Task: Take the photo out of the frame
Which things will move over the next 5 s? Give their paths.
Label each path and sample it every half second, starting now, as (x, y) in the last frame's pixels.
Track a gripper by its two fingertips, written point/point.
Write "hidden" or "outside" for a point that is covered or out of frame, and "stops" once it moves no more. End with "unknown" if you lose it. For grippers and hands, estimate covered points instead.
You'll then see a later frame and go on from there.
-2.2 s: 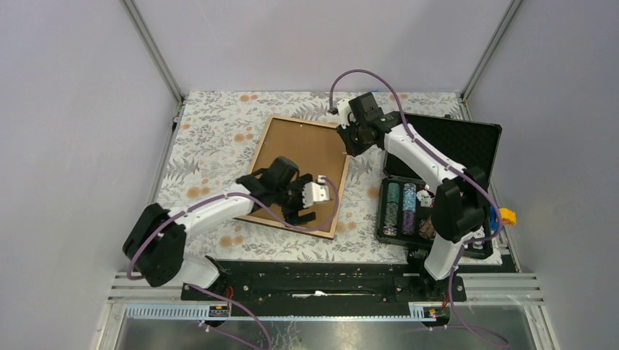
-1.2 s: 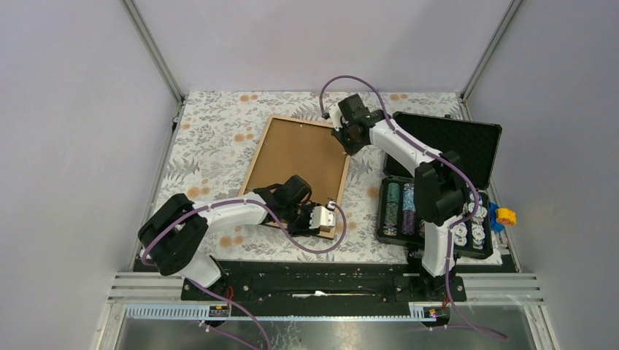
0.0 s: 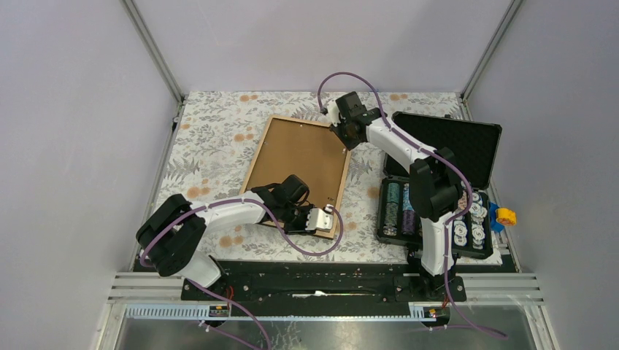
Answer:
wooden picture frame: (298, 174) (298, 174) (289, 177) (285, 178) (285, 178) (285, 178) (285, 178) (278, 175) (278, 188) (278, 195) (278, 196)
thin screwdriver: (348, 144) (347, 144) (346, 140) (347, 139) (359, 134) (368, 131) (369, 131) (369, 133) (368, 143) (357, 158) (347, 168)
robot's left gripper: (307, 228)/(306, 235) (307, 228)/(305, 234) (295, 230)/(293, 237) (270, 203)/(270, 227) (290, 157)/(307, 177) (321, 176)/(333, 190) (328, 185)/(332, 191) (313, 198)/(315, 203) (293, 224)/(292, 230) (286, 237)/(284, 242) (286, 237)/(284, 243)
robot's right gripper: (347, 146)/(350, 144) (345, 147)/(347, 144) (343, 143)/(346, 140) (341, 141)/(343, 139) (360, 132)/(363, 131) (364, 130)/(368, 129) (366, 131)/(369, 130) (365, 134)/(368, 133) (364, 143)/(367, 142) (354, 160)/(357, 158) (345, 171)/(347, 168)

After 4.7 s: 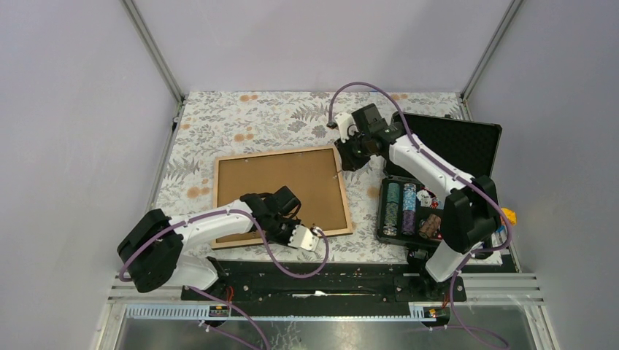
thin screwdriver: (347, 166) (347, 169) (346, 169) (344, 167) (340, 164) (341, 164) (343, 163) (341, 165) (339, 162) (347, 153) (353, 154)
robot's left gripper: (286, 237)/(284, 242) (286, 237)/(284, 242) (286, 237)/(284, 242) (286, 237)/(284, 243) (286, 237)/(284, 243) (287, 237)/(284, 243) (287, 237)/(284, 243) (287, 237)/(284, 243) (287, 236)/(284, 243) (273, 217)/(273, 238) (230, 185)/(250, 199)
robot's right gripper: (344, 167)/(347, 165) (344, 172)/(347, 169) (342, 172)/(345, 169) (340, 169)/(342, 166) (336, 167)/(338, 164) (337, 168)/(339, 165) (340, 166)/(342, 163) (337, 169)/(340, 167) (336, 170)/(338, 167) (346, 152)/(349, 150) (349, 155)/(352, 153)

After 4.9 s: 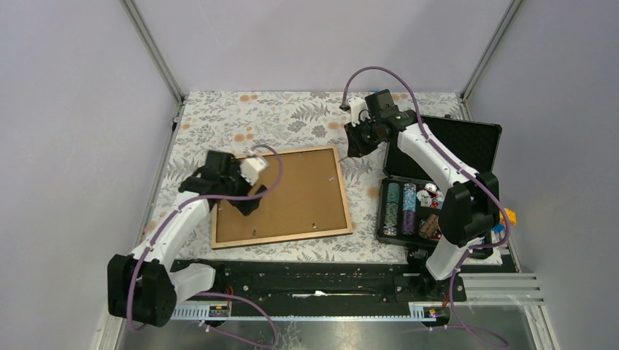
wooden picture frame: (278, 196) (278, 196) (278, 196) (278, 196) (279, 185) (280, 179) (280, 179) (280, 179) (280, 179) (280, 179) (282, 171)
thin screwdriver: (353, 154) (353, 157) (352, 157) (352, 157) (352, 157) (354, 155) (358, 146) (362, 138) stops
robot's left gripper: (241, 188)/(257, 206) (194, 185)/(219, 183) (197, 194)/(218, 191) (209, 196)/(219, 195) (222, 174)/(225, 175) (220, 138)/(236, 144) (234, 116)/(260, 126) (314, 177)/(333, 194) (335, 193)/(342, 201) (336, 195)/(342, 202) (321, 206)/(323, 213)
robot's right gripper: (349, 155)/(352, 153) (350, 159)/(353, 157) (349, 157)/(352, 156) (349, 158)/(352, 156) (348, 159)/(351, 157) (348, 159)/(351, 157) (356, 152)/(359, 151) (360, 140)/(363, 139) stops

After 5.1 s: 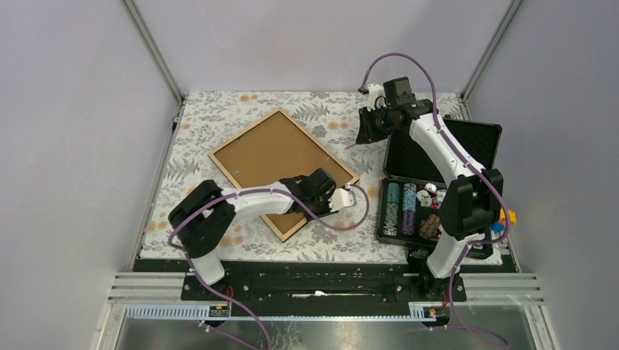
wooden picture frame: (282, 170) (281, 179) (282, 185) stops
thin screwdriver: (361, 141) (355, 160) (342, 173) (339, 180) (338, 182) (338, 183) (337, 187) (337, 190) (337, 190) stops
robot's left gripper: (317, 209)/(318, 216) (293, 229)/(291, 236) (288, 237)/(285, 249) stops
robot's right gripper: (358, 142)/(361, 141) (355, 164)/(357, 163) (338, 176)/(341, 174) (336, 184)/(338, 181) (335, 186)/(337, 183) (335, 187)/(337, 184) (335, 190)/(337, 186) (333, 196)/(335, 193) (336, 196)/(338, 193) (336, 195)/(338, 192) (331, 190)/(333, 187)

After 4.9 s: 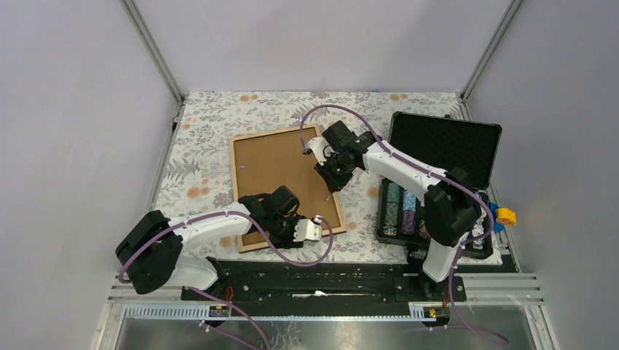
wooden picture frame: (282, 185) (282, 185) (282, 185) (282, 185) (282, 185) (282, 185) (278, 183) (275, 182) (275, 182) (282, 182) (295, 187)
thin screwdriver: (335, 186) (335, 187) (342, 189) (339, 187) (336, 184) (332, 182) (335, 174) (340, 166) (343, 165) (345, 164) (348, 168)
robot's left gripper: (291, 237)/(290, 249) (292, 237)/(290, 249) (292, 237)/(291, 249) (294, 236)/(292, 248) (295, 236)/(293, 248) (294, 236)/(293, 247) (272, 231)/(270, 246) (231, 171)/(252, 185) (215, 183)/(233, 183) (235, 181)/(241, 182) (249, 181)/(253, 183)
robot's right gripper: (332, 190)/(334, 187) (330, 192)/(332, 189) (340, 192)/(342, 190) (337, 192)/(339, 189) (332, 188)/(334, 185) (327, 187)/(329, 185) (328, 178)/(330, 175) (338, 167)/(340, 164) (339, 167)/(341, 164) (341, 165)/(344, 163) (345, 169)/(347, 167)

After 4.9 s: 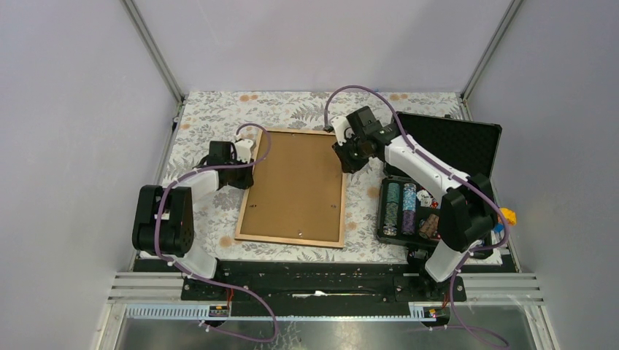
thin screwdriver: (348, 168) (350, 163) (349, 158) (348, 155) (348, 154) (345, 153) (339, 149) (343, 144) (358, 139) (370, 133) (375, 133)
robot's left gripper: (248, 182)/(253, 183) (249, 181)/(254, 183) (250, 181)/(254, 183) (250, 181)/(254, 183) (250, 181)/(254, 183) (250, 181)/(254, 183) (252, 179)/(256, 181) (254, 174)/(259, 175) (243, 164)/(257, 169) (306, 165)/(319, 176) (339, 180)/(351, 190)
robot's right gripper: (344, 170)/(347, 168) (347, 165)/(350, 162) (347, 158)/(349, 155) (346, 155)/(349, 153) (344, 154)/(347, 152) (343, 155)/(346, 152) (332, 147)/(334, 145) (339, 146)/(342, 144) (351, 141)/(354, 139) (367, 133)/(371, 132) (371, 134)/(374, 133)

